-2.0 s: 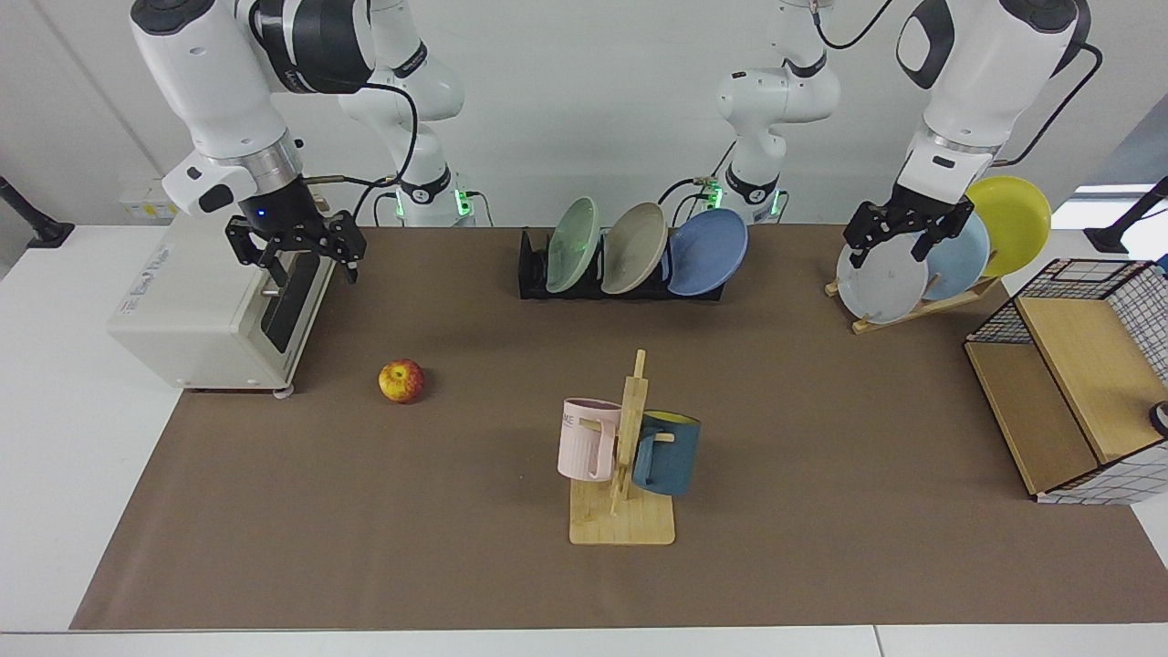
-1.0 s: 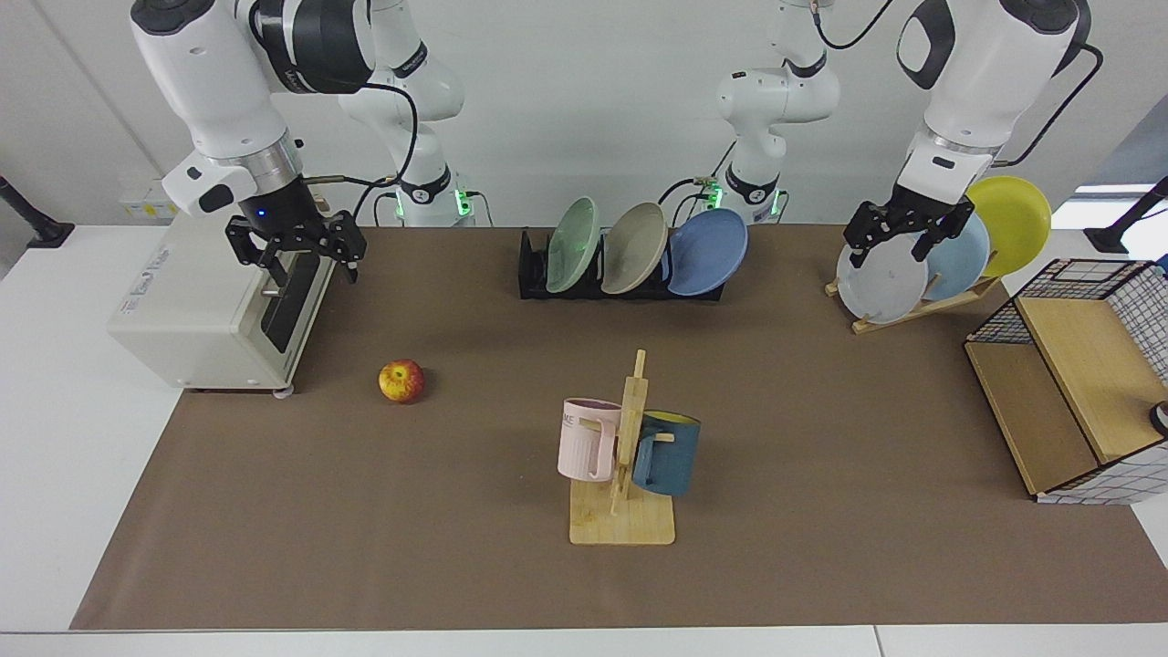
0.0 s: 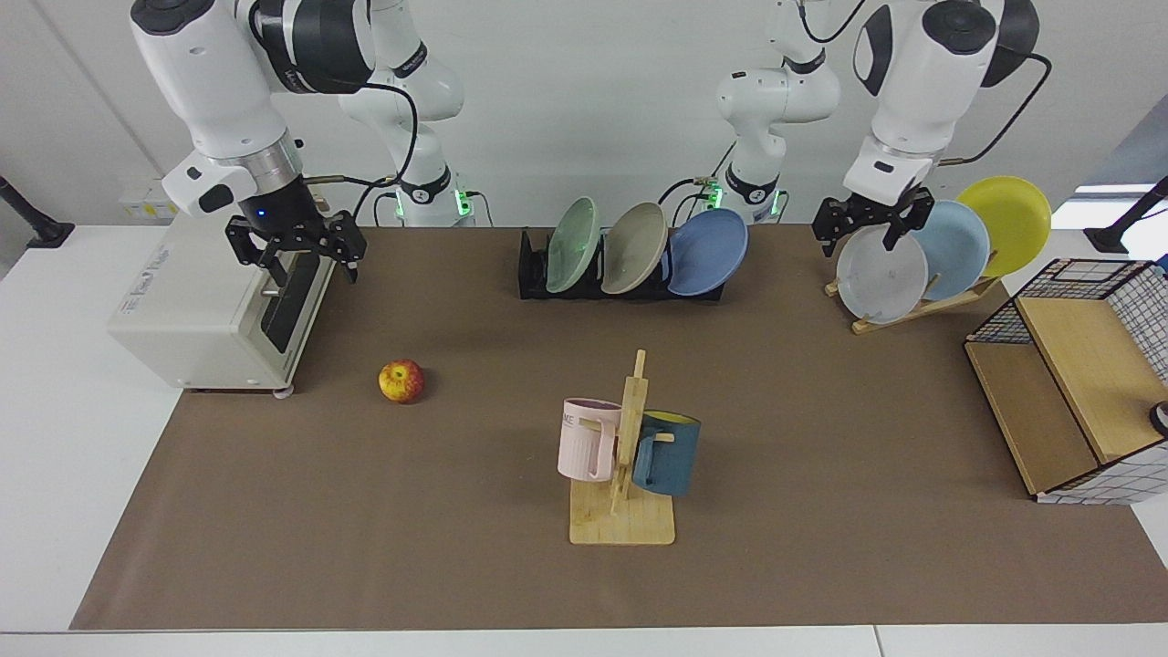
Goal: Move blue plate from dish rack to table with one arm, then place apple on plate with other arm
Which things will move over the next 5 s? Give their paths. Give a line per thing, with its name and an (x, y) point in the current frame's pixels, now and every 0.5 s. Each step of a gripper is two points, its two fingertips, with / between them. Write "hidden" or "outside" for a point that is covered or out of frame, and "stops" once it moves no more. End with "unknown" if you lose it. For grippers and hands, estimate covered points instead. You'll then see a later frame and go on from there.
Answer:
blue plate: (704, 252) (704, 252) (704, 252) (704, 252) (704, 251) (701, 246) (729, 254) (706, 296) (641, 338) (606, 361) (606, 367)
right gripper: (827, 256)/(889, 248) (740, 236)/(794, 224) (725, 242)/(774, 230) (734, 243)/(757, 236) (737, 236)/(748, 234) (732, 225)/(741, 223) (762, 224)/(770, 221) (746, 265)/(752, 267) (681, 314)/(686, 320) (642, 339)/(647, 345) (644, 342)/(661, 345)

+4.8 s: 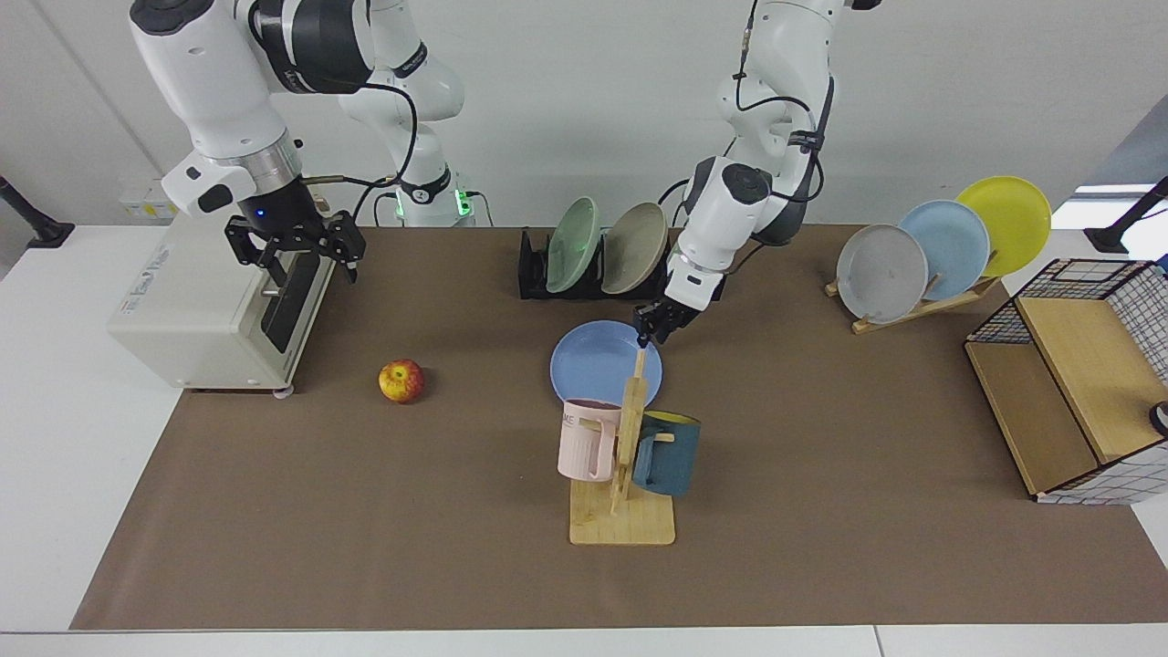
red-yellow apple: (402, 381) (402, 381) (402, 381) (402, 381) (402, 381) (402, 381) (402, 381) (400, 368) (399, 325) (513, 305) (568, 308)
left gripper: (279, 285)/(352, 283) (279, 285)/(352, 283) (300, 298)/(373, 295) (338, 336)/(405, 332) (357, 363)/(419, 360) (369, 385)/(426, 381) (376, 389)/(425, 387) (378, 375)/(426, 373) (375, 336)/(429, 332) (489, 316)/(540, 312) (544, 317)/(591, 314)
right gripper: (641, 341)/(646, 349) (650, 343)/(688, 337) (785, 310)/(841, 298) (867, 283)/(927, 273) (860, 271)/(921, 264) (848, 262)/(910, 256) stops

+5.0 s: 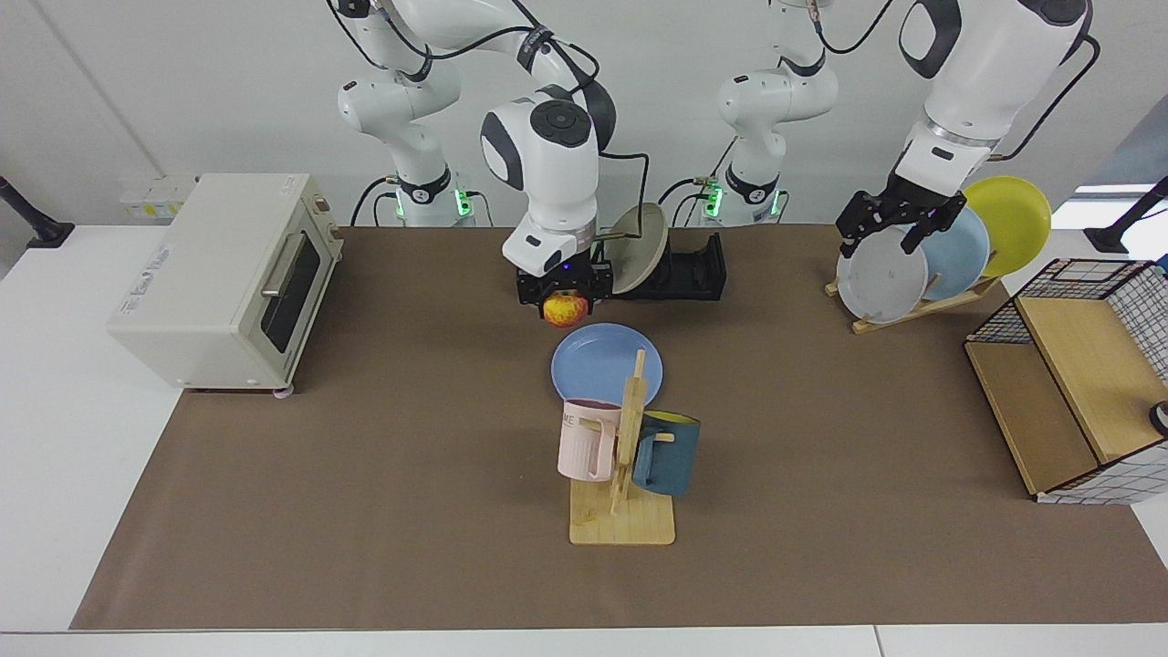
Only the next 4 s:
red-yellow apple: (566, 307) (600, 339) (603, 353) stops
left gripper: (542, 316)/(589, 312) (578, 347)/(622, 345) (579, 360)/(629, 358) (574, 361)/(629, 359) (531, 345)/(592, 343) (419, 344)/(485, 340) (299, 358)/(368, 354) (281, 314)/(352, 311) (275, 282)/(346, 280)

